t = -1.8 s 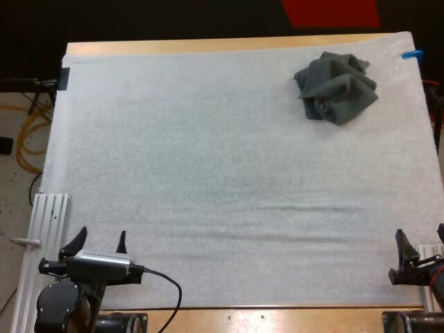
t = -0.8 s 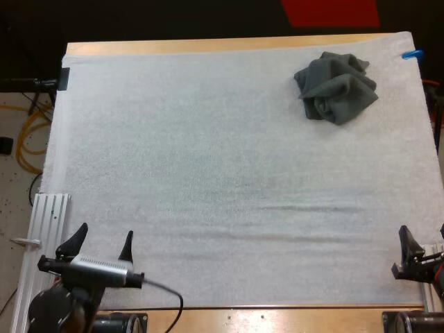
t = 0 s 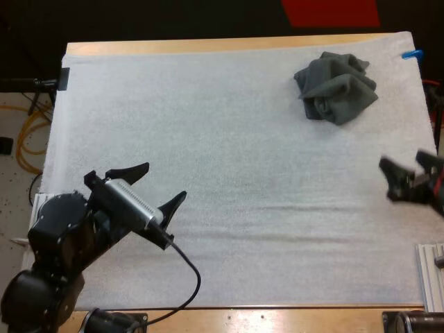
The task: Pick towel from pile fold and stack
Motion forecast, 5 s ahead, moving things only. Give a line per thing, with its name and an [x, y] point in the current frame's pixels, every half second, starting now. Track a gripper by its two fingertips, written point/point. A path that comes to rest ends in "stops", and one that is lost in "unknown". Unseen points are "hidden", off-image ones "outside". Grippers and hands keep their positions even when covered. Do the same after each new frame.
dark gray towel: [340, 90] [340, 90] [340, 90] [358, 64] [380, 44] [364, 129] [310, 168] [283, 173] [265, 172] [253, 168] [266, 150]
robot's left gripper: [150, 170]/[182, 192] [152, 162]/[185, 184] [152, 162]/[185, 184] [152, 162]/[185, 184] [152, 162]/[185, 185] [150, 172]/[182, 194] [154, 180]/[185, 203] [156, 190]/[186, 212] [156, 193]/[186, 214] [154, 209]/[184, 229] [154, 209]/[184, 229]
robot's right gripper: [383, 165]/[420, 149] [363, 103]/[395, 104] [346, 102]/[367, 114] [348, 92]/[349, 92] [377, 39]/[378, 38] [368, 123]/[369, 123] [321, 171]/[322, 171] [261, 163]/[281, 150] [275, 189]/[295, 173] [261, 186]/[280, 173] [264, 167]/[264, 166]

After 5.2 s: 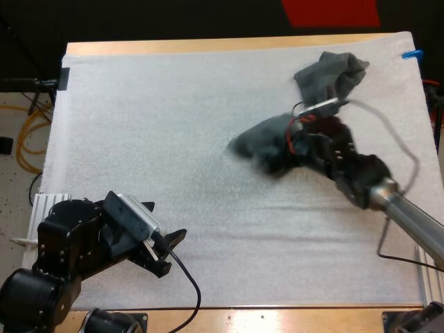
dark gray towel: [272, 142] [319, 130] [240, 219] [222, 241] [220, 246] [220, 249] [241, 223] [307, 143] [275, 179] [254, 203] [247, 214]
robot's right gripper: [281, 137]/[282, 136] [315, 152]/[316, 151] [230, 241]/[230, 240] [206, 265]/[214, 251] [235, 239]/[251, 219] [244, 240]/[257, 225] [261, 201]/[261, 201] [354, 88]/[355, 87] [256, 188]/[257, 187] [211, 250]/[212, 248] [216, 230]/[228, 202]

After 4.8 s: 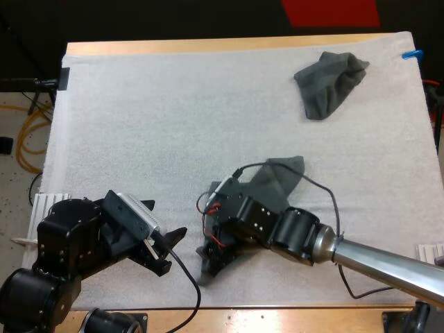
dark gray towel: [247, 214] [247, 215] [248, 215] [248, 215] [251, 218] [259, 227] [267, 235] [267, 236] [267, 236] [267, 235] [269, 222]
robot's left gripper: [154, 207]/[184, 227] [152, 222]/[182, 241] [152, 222]/[182, 241] [152, 222]/[182, 241] [152, 222]/[182, 241] [179, 232]/[203, 260] [215, 248]/[231, 281] [234, 283]/[241, 318] [238, 285]/[245, 317] [247, 293]/[247, 293] [245, 246]/[245, 246]
robot's right gripper: [203, 248]/[213, 222] [269, 210]/[286, 187] [291, 220]/[310, 202] [286, 229]/[303, 216] [292, 226]/[294, 224] [321, 238]/[322, 237] [340, 263]/[340, 263] [340, 262]/[341, 262] [340, 262]/[341, 262] [340, 262]/[341, 262] [336, 231]/[337, 230]

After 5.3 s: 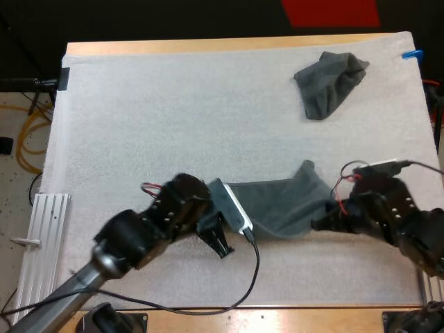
dark gray towel: [273, 205] [280, 197] [287, 224] [275, 211] [263, 195] [259, 188] [258, 186] stops
robot's left gripper: [233, 206]/[233, 207] [229, 173]/[229, 174] [233, 209]/[233, 209] [225, 185]/[225, 185] [219, 131]/[219, 131] [206, 126]/[206, 126] [190, 102]/[206, 107] [154, 109]/[174, 116] [130, 195]/[162, 205] [157, 234]/[183, 241] [159, 228]/[185, 236]
robot's right gripper: [331, 203]/[332, 202] [335, 158]/[336, 158] [335, 201]/[336, 200] [325, 202]/[326, 201] [302, 137]/[302, 137] [301, 130]/[303, 130] [286, 105]/[320, 98] [316, 110]/[357, 97] [353, 192]/[395, 178] [317, 235]/[349, 230] [307, 222]/[330, 223]

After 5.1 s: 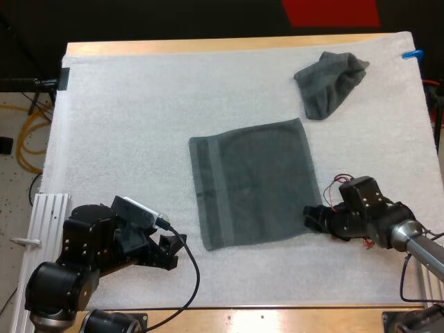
dark gray towel: [257, 185] [257, 185] [257, 185] [257, 185] [257, 185] [257, 186] [256, 195] [257, 203] [256, 195] [255, 188] [255, 182]
robot's left gripper: [159, 227]/[185, 234] [160, 221]/[186, 230] [183, 236]/[206, 237] [201, 236]/[223, 229] [216, 241]/[235, 231] [223, 237]/[224, 237] [219, 256]/[220, 256] [216, 224]/[216, 224] [201, 190]/[201, 190] [202, 189]/[205, 186] [201, 160]/[215, 154]
robot's right gripper: [309, 223]/[327, 224] [318, 225]/[318, 225] [318, 225]/[318, 225] [318, 225]/[318, 225] [318, 225]/[318, 225] [318, 225]/[318, 225] [313, 233]/[314, 233] [304, 212]/[305, 212] [308, 180]/[309, 181] [299, 172]/[309, 175] [290, 134]/[315, 127]

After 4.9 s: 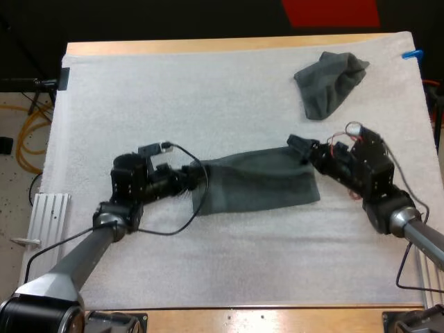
dark gray towel: [255, 182] [255, 181] [255, 181] [255, 181] [255, 181] [255, 181] [255, 181] [265, 179] [300, 175] [310, 175] [299, 176]
robot's left gripper: [200, 168]/[213, 162] [179, 142]/[202, 144] [153, 169]/[181, 176] [157, 188]/[183, 194] [161, 190]/[186, 197] stops
robot's right gripper: [291, 141]/[315, 138] [299, 119]/[331, 105] [325, 156]/[359, 141] [326, 160]/[357, 149] [322, 162]/[344, 159] [308, 168]/[328, 166] [293, 176]/[309, 172] [307, 175]/[308, 175] [367, 161]/[367, 160] [314, 173]/[314, 173] [289, 176]/[290, 176]

